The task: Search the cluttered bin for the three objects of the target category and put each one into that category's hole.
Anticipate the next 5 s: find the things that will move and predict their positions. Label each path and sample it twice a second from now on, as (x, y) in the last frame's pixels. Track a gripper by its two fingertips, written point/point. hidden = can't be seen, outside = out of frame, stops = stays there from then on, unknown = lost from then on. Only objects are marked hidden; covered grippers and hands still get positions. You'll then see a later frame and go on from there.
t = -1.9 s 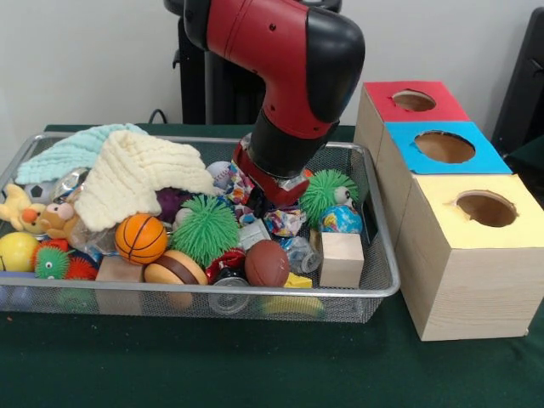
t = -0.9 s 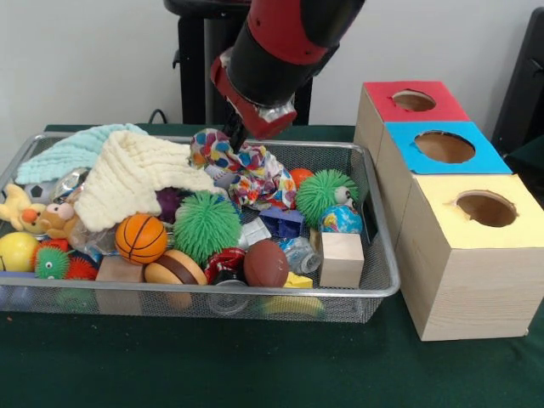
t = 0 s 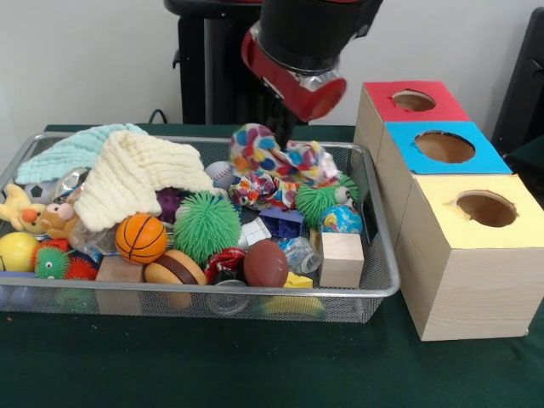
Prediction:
crumpled polka-dot paper: (282, 157) (332, 172) (394, 171) (442, 180) (456, 191) (470, 200) (485, 205) (488, 215) (489, 228) hidden hidden
gripper: (267, 140)/(267, 140) (315, 156)/(315, 156) (373, 156)/(373, 156) (437, 164)/(437, 164) (453, 179)/(453, 179) (467, 191)/(467, 191) (485, 202)/(485, 202) (495, 215)/(495, 215) (489, 246)/(489, 246) (476, 248)/(476, 248) (445, 237)/(445, 237)

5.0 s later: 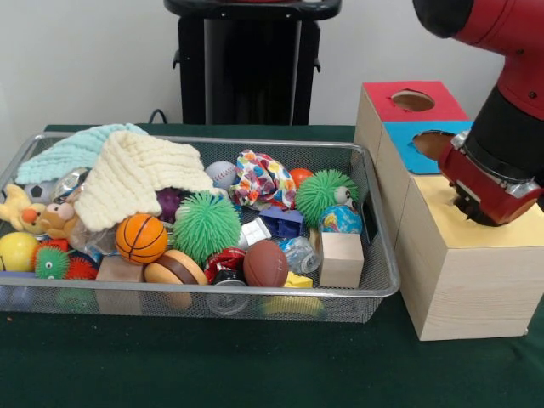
crumpled polka-dot paper: hidden hidden hidden hidden (490, 227) (490, 222) (488, 213) stops
gripper: (445, 237)/(445, 237) (452, 235)/(452, 235) (455, 236)/(455, 236) (455, 230)/(455, 230) (458, 223)/(458, 223) (462, 212)/(462, 212) (468, 194)/(468, 194) (476, 189)/(453, 172) (480, 181)/(448, 159) (441, 164)/(411, 141) (367, 134)/(344, 108)

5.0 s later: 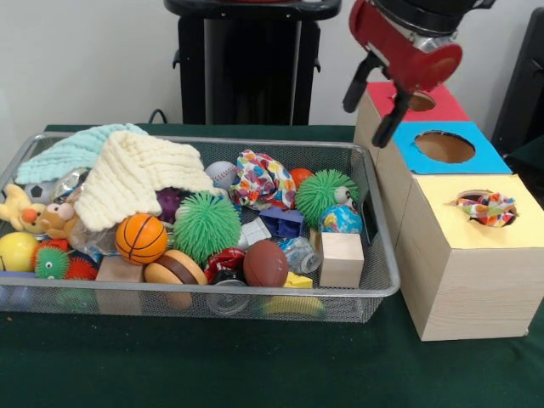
gripper: (367, 134)/(344, 108) (313, 133)/(296, 107) (280, 160)/(265, 134) (263, 193)/(248, 168) (253, 193)/(241, 168) (237, 156)/(228, 130) (230, 169)/(222, 143) (269, 173)/(259, 149) (314, 155)/(302, 132) (315, 190)/(303, 169) (313, 184)/(299, 163)

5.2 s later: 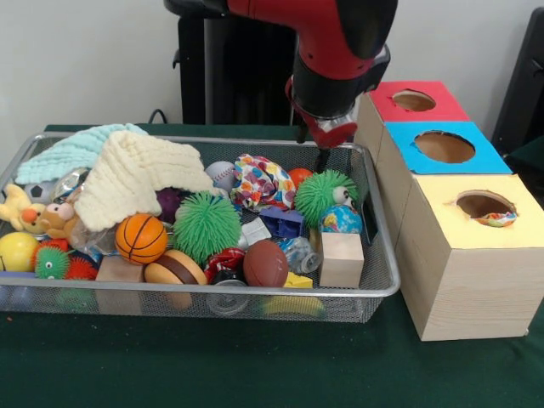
crumpled polka-dot paper: (263, 184) (263, 184) (263, 184) (261, 185) (258, 190) (260, 194) (268, 193) (280, 157) (280, 143) (293, 149) (354, 167)
gripper: (313, 159)/(299, 137) (309, 155)/(295, 133) (286, 173)/(274, 152) (258, 180)/(246, 158) (251, 193)/(242, 172) (247, 194)/(247, 193) (261, 191)/(261, 191) (271, 149)/(271, 149) (267, 135)/(267, 135) (275, 141)/(275, 141) (344, 170)/(344, 170)

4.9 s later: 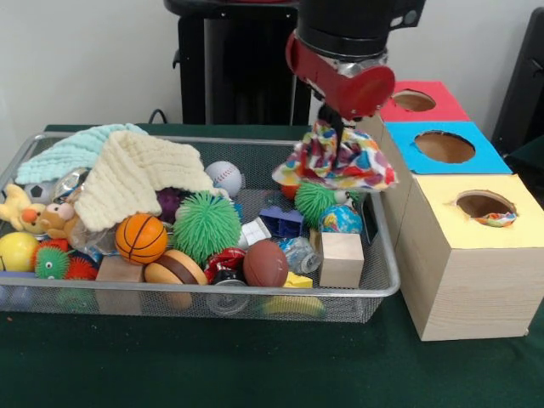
crumpled polka-dot paper: (337, 162) (427, 185) (531, 191) (542, 175) (503, 194) (500, 199) (489, 208) (486, 213) (480, 224) hidden hidden
gripper: (315, 157)/(315, 157) (400, 185)/(400, 185) (518, 190)/(518, 190) (540, 173)/(540, 173) (493, 190)/(493, 190) (487, 197)/(487, 197) (456, 221)/(456, 221) (454, 227)/(454, 227) (456, 245)/(456, 245) (455, 252)/(455, 252) (459, 251)/(459, 251)

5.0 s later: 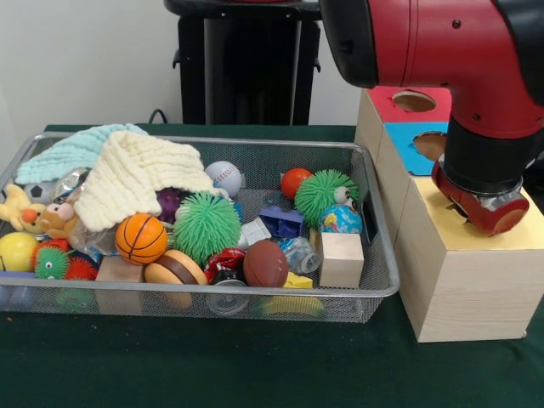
crumpled polka-dot paper: hidden hidden hidden hidden (481, 223) (481, 217) (481, 217) (481, 216) (481, 215) (481, 213) (480, 210)
gripper: (459, 251)/(459, 251) (454, 249)/(454, 249) (452, 250)/(452, 250) (453, 250)/(453, 250) (452, 244)/(452, 244) (452, 235)/(452, 235) (452, 236)/(452, 236) (452, 235)/(452, 235) (453, 232)/(453, 232) (454, 227)/(454, 227) (455, 219)/(455, 219)

